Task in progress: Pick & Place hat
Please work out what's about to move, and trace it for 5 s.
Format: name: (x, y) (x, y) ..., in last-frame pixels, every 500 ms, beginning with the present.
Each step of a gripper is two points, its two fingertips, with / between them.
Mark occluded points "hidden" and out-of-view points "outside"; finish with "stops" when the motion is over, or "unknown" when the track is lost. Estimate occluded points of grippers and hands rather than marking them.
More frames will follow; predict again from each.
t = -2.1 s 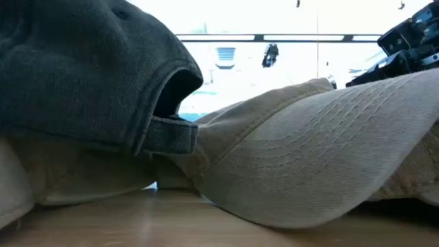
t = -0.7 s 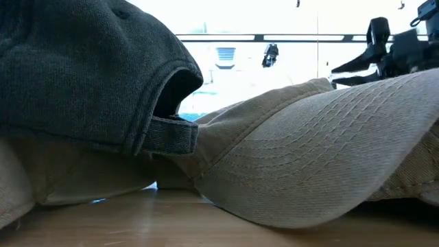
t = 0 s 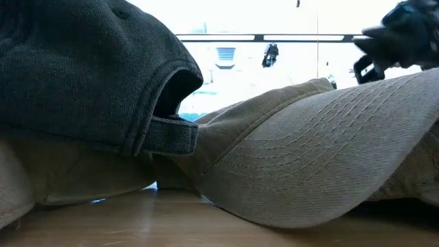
dark grey cap: (86, 77) (86, 77) (86, 77) (86, 77) (85, 77) (81, 79) (67, 81) stops
black cap: hidden hidden hidden hidden hidden hidden (381, 134) (381, 134) (381, 134) (381, 134) (333, 82)
tan cap: (298, 148) (298, 148) (298, 148) (298, 148) (295, 148) (278, 144) (226, 143) stops
tan cap: (58, 172) (58, 172) (58, 172) (58, 172) (58, 172) (55, 170) (41, 166) stops
tan cap: (408, 165) (408, 165) (408, 165) (408, 165) (405, 165) (384, 163) (336, 163) stops
robot's right gripper: (358, 31)/(352, 38) outside/(317, 4) (357, 35)/(358, 39) outside outside outside (374, 104)/(376, 94) (326, 64)/(347, 64) (324, 126)/(346, 127) (320, 146)/(340, 149) (288, 83)/(288, 83)

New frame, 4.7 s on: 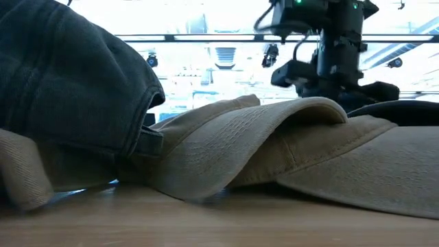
dark grey cap: (67, 81) (67, 81) (67, 81) (67, 81) (67, 81) (67, 81) (67, 81) (67, 81) (68, 79) (82, 77) (101, 81)
black cap: (381, 134) (300, 47) (274, 14) hidden hidden (292, 130) stops
tan cap: (226, 143) (226, 143) (226, 143) (226, 143) (226, 143) (226, 143) (226, 143) (226, 143) (227, 143) (252, 143) (285, 144)
tan cap: (41, 166) (41, 166) (41, 166) (41, 166) (41, 166) (41, 166) (41, 166) (41, 166) (43, 165) (57, 162) (76, 162)
tan cap: (336, 163) (336, 163) (336, 163) (336, 163) (336, 163) (336, 163) (336, 163) (336, 163) (336, 163) (348, 161) (366, 158)
clear plastic bin: (295, 123) (295, 123) (295, 123) (297, 122) (302, 122) (307, 123) stops
robot's left gripper: (111, 73)/(106, 67) (111, 74)/(106, 67) (111, 74)/(106, 67) (111, 71)/(106, 64) (110, 61)/(107, 46) (109, 44)/(105, 29) (20, 88)/(19, 79) outside outside outside (2, 134)/(26, 110)
robot's right gripper: (321, 141)/(330, 142) (266, 18)/(266, 18) (262, 10)/(262, 10) (255, 86)/(255, 86) (278, 104)/(280, 106) (264, 40)/(271, 50) (254, 21)/(260, 36) (211, 23)/(225, 45) (134, 8)/(147, 35) (127, 36)/(142, 64) (150, 92)/(170, 115)

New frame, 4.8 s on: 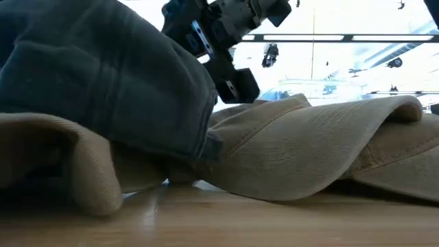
dark grey cap: (102, 77) (99, 87) (97, 97) (115, 91) (216, 14) (250, 60) (285, 106) (289, 114) (285, 113) stops
tan cap: (288, 144) (281, 145) (274, 145) (274, 145) (274, 145) (274, 145) (274, 145) (274, 145) (274, 145) (269, 146) (262, 148)
tan cap: (77, 161) (74, 162) (72, 163) (66, 176) (69, 165) stops
robot's left gripper: outside/(11, 127) (55, 96)/(70, 71) (59, 103)/(72, 79) outside outside (251, 32)/(251, 32) (288, 75)/(288, 74) (291, 101)/(294, 98) (259, 58)/(270, 49) (195, 12)/outside (212, 68)/(212, 50)
robot's right gripper: (147, 63)/(165, 88) (132, 109)/(154, 134) (124, 97)/(145, 121) outside/(179, 16) outside outside outside outside outside (321, 24)/(331, 39) (409, 5)/(434, 41)

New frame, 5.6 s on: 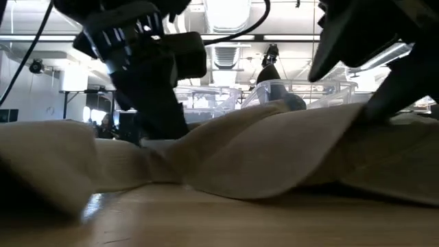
tan cap: (254, 149) (209, 125) (206, 62) (202, 49) (195, 113) (195, 123) (202, 123) stops
tan cap: (65, 165) (41, 168) (41, 168) (41, 168) (41, 168) (41, 168) (41, 168) (41, 168) (55, 165) (79, 165) (92, 160)
tan cap: (357, 158) (343, 158) stops
robot's left gripper: (200, 156)/(197, 140) (202, 142)/(194, 117) (211, 20)/outside outside (85, 28)/(84, 1) (26, 98)/(26, 65) outside outside outside (46, 203)/(19, 207) (86, 194)/(71, 195)
robot's right gripper: (312, 85)/(352, 121) (263, 68)/(288, 92) (263, 22)/(263, 22) outside (203, 75)/(203, 75) (200, 93)/(210, 97) (219, 31)/(228, 38) (167, 12)/(182, 35) (155, 79)/(173, 98) (163, 113)/(179, 131) (181, 138)/(198, 153)

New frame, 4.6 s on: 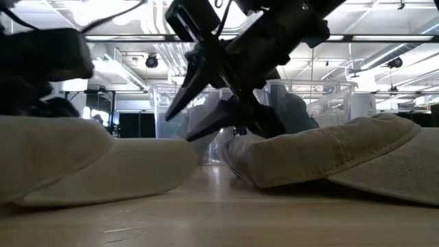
tan cap: (86, 163) (93, 159) (118, 97) (163, 55) (192, 94) (186, 122) (184, 125) stops
tan cap: (343, 158) (343, 158) (343, 158) (343, 158) (343, 158) (343, 158) (343, 158) (304, 162) (239, 168) (186, 171) (180, 162)
robot's left gripper: (67, 197)/(49, 199) (98, 189)/(86, 189) (137, 123)/(134, 109) outside outside outside outside (160, 29)/(161, 4) (171, 56)/(172, 32) (169, 60)/(171, 36) (140, 147)/(135, 135)
robot's right gripper: (167, 119)/(184, 137) (174, 136)/(190, 152) (164, 89)/(165, 90) outside (199, 52)/(199, 52) (184, 105)/(185, 105) (195, 65)/(206, 71) (289, 36)/(304, 48) (322, 179)/(354, 184) (154, 121)/(181, 141) (270, 83)/(291, 94)

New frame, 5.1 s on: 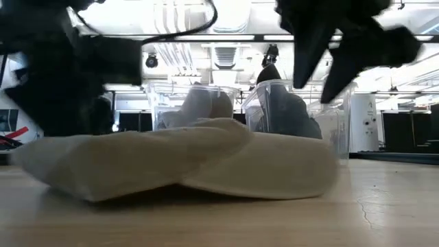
tan cap: (202, 127) (202, 127) (202, 127) (202, 127) (202, 127) (197, 128) (191, 128) stops
tan cap: (177, 161) (142, 158) (152, 109) (185, 37) (188, 65) (180, 101) (179, 91) (182, 110) stops
clear plastic bin: (193, 124) (193, 124) (193, 124) (193, 124) (193, 124) (187, 124) (181, 124) stops
robot's left gripper: (108, 181)/(99, 175) (91, 191)/(80, 187) (150, 101)/(151, 84) outside outside outside outside outside outside outside (83, 1)/outside
robot's right gripper: (295, 94)/(317, 106) (255, 142)/(277, 165) (169, 74)/(174, 88) outside (195, 38)/(195, 38) (166, 99)/(169, 102) (185, 33)/(193, 43) (205, 5)/(211, 15) outside outside outside

